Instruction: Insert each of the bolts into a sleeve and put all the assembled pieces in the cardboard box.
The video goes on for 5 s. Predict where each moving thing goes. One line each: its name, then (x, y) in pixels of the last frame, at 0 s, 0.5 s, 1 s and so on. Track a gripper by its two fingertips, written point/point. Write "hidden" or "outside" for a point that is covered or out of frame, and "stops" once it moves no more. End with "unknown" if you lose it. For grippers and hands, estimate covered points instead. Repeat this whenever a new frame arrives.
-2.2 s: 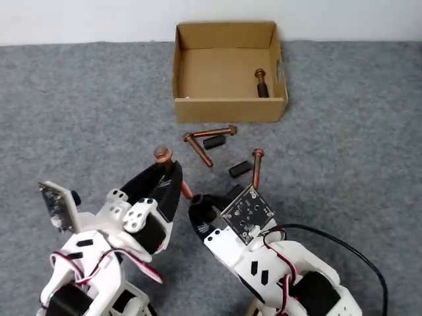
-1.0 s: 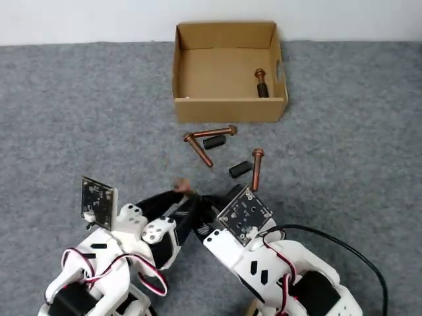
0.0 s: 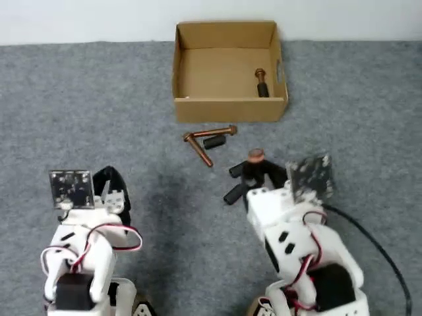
copper bolt: (256, 171) (264, 109) (259, 68) (247, 80) hidden hidden hidden hidden (243, 99) stops
black sleeve: (255, 172) (264, 109) (259, 66) hidden hidden hidden hidden hidden (244, 100) stops
left gripper: (106, 169)/(111, 168) (113, 185)/(119, 185) (116, 193)/(122, 193) (116, 194)/(122, 194) (116, 194)/(122, 194) (116, 194)/(122, 194) (115, 194)/(121, 194) (113, 194)/(119, 194) stops
right gripper: (247, 167)/(264, 164) (254, 103)/(272, 104) (250, 62)/(267, 63) (239, 78)/(254, 77) (236, 96)/(251, 94) (231, 105)/(250, 103) (227, 126)/(250, 123) (224, 164)/(249, 159) (224, 192)/(250, 185) (224, 200)/(246, 193) (231, 196)/(245, 193)

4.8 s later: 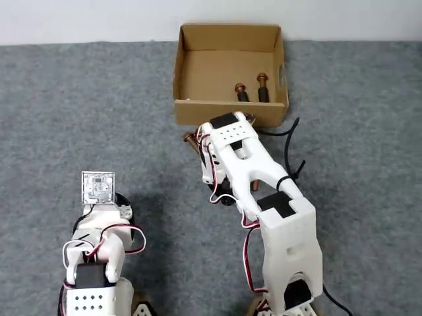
black sleeve: (230, 196) hidden hidden (313, 188) (334, 217) stops
black sleeve: hidden hidden (240, 169) (240, 169) (240, 169) (240, 169) hidden hidden hidden (231, 173) (231, 173)
left gripper: (111, 194)/(117, 194) (111, 194)/(117, 194) (111, 194)/(117, 194) (119, 194)/(125, 194) (127, 172)/(133, 171) (170, 158)/(181, 159) (196, 159)/(210, 160) (221, 161)/(240, 162) (247, 162)/(269, 163) (249, 162)/(260, 165) (264, 123)/(276, 126)
right gripper: (223, 199)/(237, 195) (244, 191)/(257, 191) (265, 183)/(278, 188) (301, 186)/(317, 193) (324, 211)/(338, 222) stops

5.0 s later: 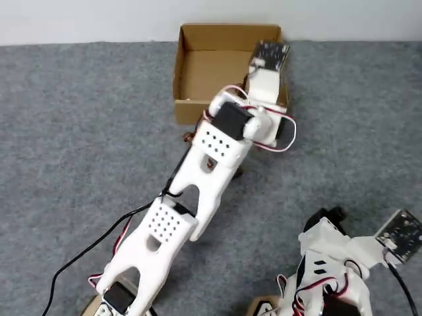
copper bolt: hidden (289, 72) (271, 66) (223, 145) (208, 177) (207, 186) (207, 183) (208, 192) (211, 206) (215, 213) (222, 187)
black sleeve: (333, 217) (310, 211) (270, 204) (239, 200) (220, 211) (220, 212) (218, 211) (215, 210) (214, 211) (215, 214) hidden
left gripper: (264, 123)/(276, 126) (282, 69)/(294, 77) (263, 62)/(276, 70) (216, 142)/(229, 147) (200, 171)/(212, 174) (198, 181)/(211, 184) (198, 178)/(211, 181) (198, 187)/(212, 190) (196, 200)/(214, 207) (192, 208)/(215, 222) (179, 209)/(200, 222)
right gripper: (322, 211)/(337, 222) (299, 209)/(315, 217) (260, 205)/(277, 205) (230, 203)/(247, 199) (213, 214)/(228, 207) (212, 215)/(227, 207) (210, 214)/(225, 205) (207, 212)/(222, 202) (205, 212)/(220, 201) (204, 213)/(221, 200) (209, 184)/(227, 173)

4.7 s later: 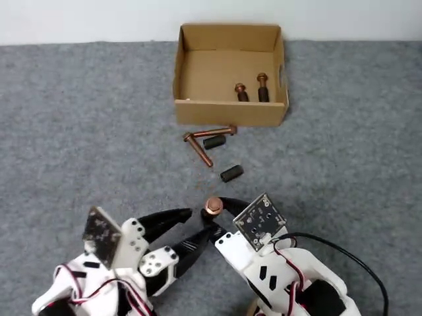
copper bolt: (243, 99) hidden hidden hidden hidden hidden hidden hidden hidden (253, 99) (253, 99)
black sleeve: (244, 100) hidden hidden hidden hidden hidden hidden hidden hidden (253, 100) (253, 100)
copper bolt: (216, 217) (226, 167) (235, 118) (244, 69) (233, 77) hidden hidden hidden hidden (238, 96) (238, 96)
left gripper: (191, 212)/(215, 228) (171, 207)/(189, 218) (152, 201)/(164, 207) (133, 196)/(138, 197) (134, 193)/(140, 194) (133, 193)/(139, 193) (128, 192)/(134, 193) stops
right gripper: (204, 213)/(221, 200) (213, 164)/(230, 155) (222, 114)/(240, 110) (231, 65)/(249, 65) (226, 82)/(243, 80) (223, 96)/(246, 93) (217, 97)/(242, 94) (215, 122)/(241, 118) (215, 144)/(242, 139) (218, 169)/(245, 163) (215, 169)/(243, 164)

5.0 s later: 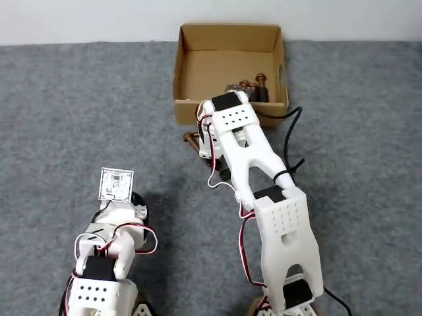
copper bolt: (198, 149) (198, 149) (198, 149) (198, 149) (198, 149) (198, 149) (198, 149) (198, 149) (198, 149) (195, 147) (189, 139)
black sleeve: (230, 172) (233, 175) (234, 176) hidden hidden (301, 214) (303, 213) stops
left gripper: (128, 192)/(134, 193) (128, 192)/(134, 193) (128, 192)/(134, 193) (128, 192)/(134, 193) (128, 192)/(134, 193) (130, 189)/(136, 190) (130, 169)/(139, 170) (147, 144)/(163, 144) (177, 139)/(199, 135) (180, 141)/(199, 135) (177, 133)/(193, 129)
right gripper: (215, 169)/(243, 164) (222, 172)/(241, 169) (234, 178)/(249, 176) (255, 186)/(269, 187) (275, 194)/(289, 198) (288, 208)/(303, 214) (292, 210)/(308, 217) stops

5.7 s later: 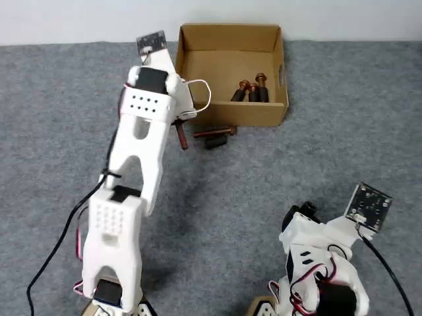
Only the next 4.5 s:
copper bolt: (179, 129) (163, 149) (146, 169) (152, 180) (178, 187) (190, 193) (193, 204) (200, 211) (211, 212) (248, 202)
black sleeve: (305, 212) (279, 214) (252, 217) (214, 222) (201, 219) (200, 218) (199, 219) (203, 217) (211, 213) (248, 204)
left gripper: (173, 122)/(184, 120) (156, 142)/(169, 140) (140, 161)/(154, 160) (143, 171)/(158, 170) (166, 177)/(181, 177) (178, 183)/(192, 184) (180, 194)/(195, 195) (174, 196)/(192, 199) (165, 190)/(187, 196) (137, 186)/(149, 188)
right gripper: (295, 208)/(311, 217) (268, 213)/(285, 216) (242, 218)/(260, 215) (205, 225)/(221, 215) (192, 223)/(208, 211) (192, 222)/(206, 209) (191, 223)/(206, 210) (195, 220)/(210, 208) (202, 214)/(218, 202) (238, 202)/(255, 197)

